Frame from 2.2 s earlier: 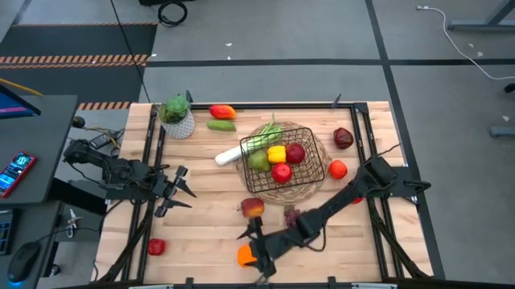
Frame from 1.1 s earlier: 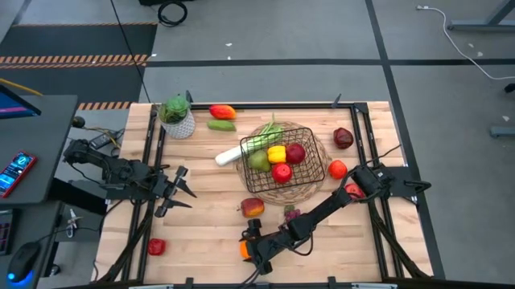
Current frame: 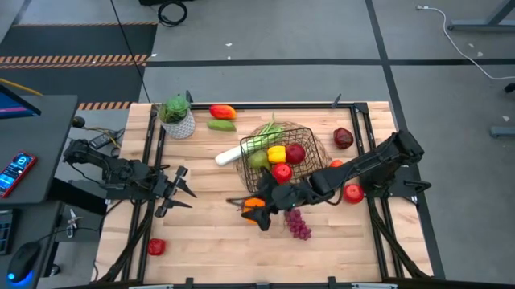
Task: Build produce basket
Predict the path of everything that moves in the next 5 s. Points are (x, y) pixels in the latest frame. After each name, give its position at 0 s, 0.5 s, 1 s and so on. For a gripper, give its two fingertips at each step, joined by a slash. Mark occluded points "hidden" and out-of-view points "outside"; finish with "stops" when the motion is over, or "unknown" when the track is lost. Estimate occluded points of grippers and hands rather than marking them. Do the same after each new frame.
orange: (254, 210) (253, 209) (257, 208) (257, 205) (257, 202) (257, 202) (257, 197) (257, 194) (259, 192) (260, 191) (261, 163)
robot's right gripper: (242, 215)/(249, 202) (243, 211)/(252, 201) (250, 216)/(253, 199) (257, 217)/(247, 200) (257, 210)/(245, 196) (256, 221)/(246, 201) (244, 202)/(250, 188) (244, 196)/(253, 187) (246, 195)/(254, 184) (249, 202)/(253, 185) (252, 169)/(262, 156)

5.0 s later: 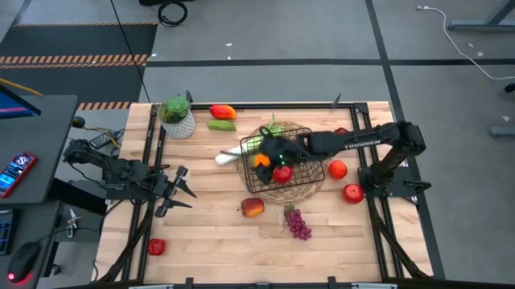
orange: (261, 163) (260, 169) (261, 175) (261, 179) stops
robot's right gripper: (252, 169)/(262, 156) (248, 173)/(258, 162) (250, 179)/(261, 169) (249, 180)/(260, 170) (247, 181)/(259, 169) (248, 177)/(259, 158) (262, 212)/(270, 188) (300, 214)/(313, 195) (339, 207)/(348, 188) (349, 202)/(353, 181) (352, 201)/(355, 180)

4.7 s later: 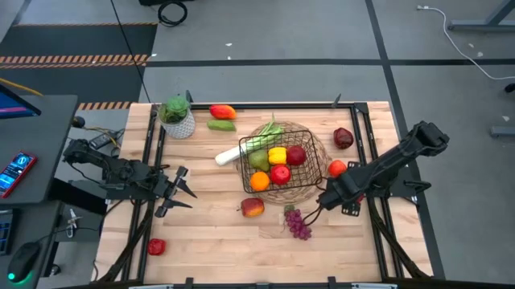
red pomegranate: (353, 193) (352, 195) (351, 196) (346, 206) hidden hidden hidden hidden hidden (307, 193) (300, 189)
robot's right gripper: (353, 202)/(356, 180) (355, 201)/(357, 180) (352, 206)/(354, 185) (328, 225)/(329, 204) (340, 215)/(346, 194) (343, 215)/(351, 196) (342, 216)/(350, 198) (334, 223)/(339, 205) (314, 219)/(315, 203) (312, 202)/(303, 185) (314, 203)/(303, 184)

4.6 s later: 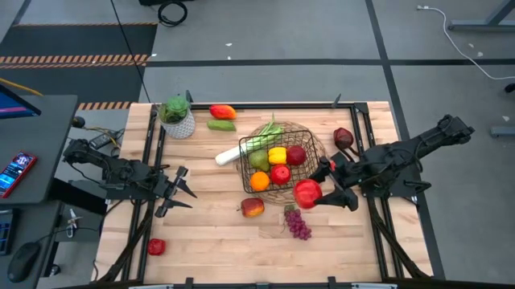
red pomegranate: (307, 193) (299, 188) (290, 182) (283, 161) (281, 151) (277, 138) (277, 140) (287, 152) (295, 162) (298, 166) (301, 169)
robot's right gripper: (314, 202)/(303, 184) (312, 201)/(301, 181) (292, 193)/(290, 169) (285, 168)/(282, 156) (285, 155)/(279, 149) (275, 148)/(280, 129) (273, 145)/(282, 133) (278, 164)/(286, 148) (293, 176)/(298, 159) (299, 181)/(303, 165) (300, 183)/(303, 165)

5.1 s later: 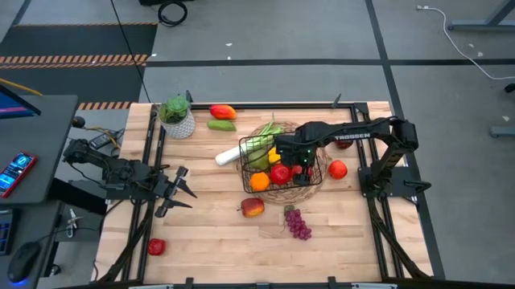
red pomegranate: (302, 170) (301, 170) (300, 169) (300, 169) (299, 169) (300, 170) (302, 168) (299, 166) (285, 171) (278, 169) (277, 168)
robot's right gripper: (300, 183)/(303, 165) (299, 180)/(302, 161) (297, 178)/(304, 160) (295, 176)/(302, 159) (293, 177)/(303, 163) (292, 177)/(303, 163) (296, 176)/(307, 161) (295, 174)/(305, 158) (279, 178)/(289, 164) (272, 176)/(281, 161) (274, 176)/(280, 158)

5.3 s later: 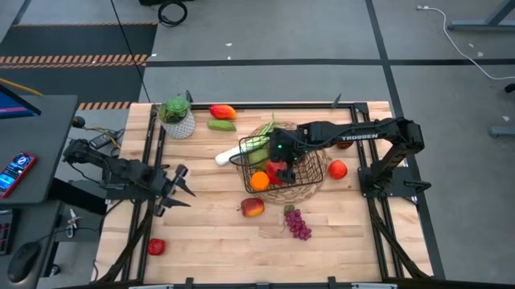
red pomegranate: (277, 168) (276, 161) (276, 161) (277, 161) (280, 163) (296, 172) stops
robot's left gripper: (195, 196)/(190, 206) (195, 176)/(191, 185) (220, 160)/(221, 168) (241, 147)/(244, 154) (272, 148)/(275, 156) (289, 155)/(291, 162) (280, 157)/(280, 166) (253, 154)/(254, 163) (238, 158)/(239, 166) (227, 120)/(232, 127) (224, 98)/(228, 108)
robot's right gripper: (276, 177)/(277, 157) (273, 168)/(276, 149) (272, 169)/(277, 150) (272, 169)/(274, 149) (279, 175)/(281, 154) (287, 173)/(291, 153) (296, 171)/(302, 151) (301, 178)/(307, 159) (299, 178)/(304, 158) (296, 173)/(299, 151) (296, 180)/(296, 158)

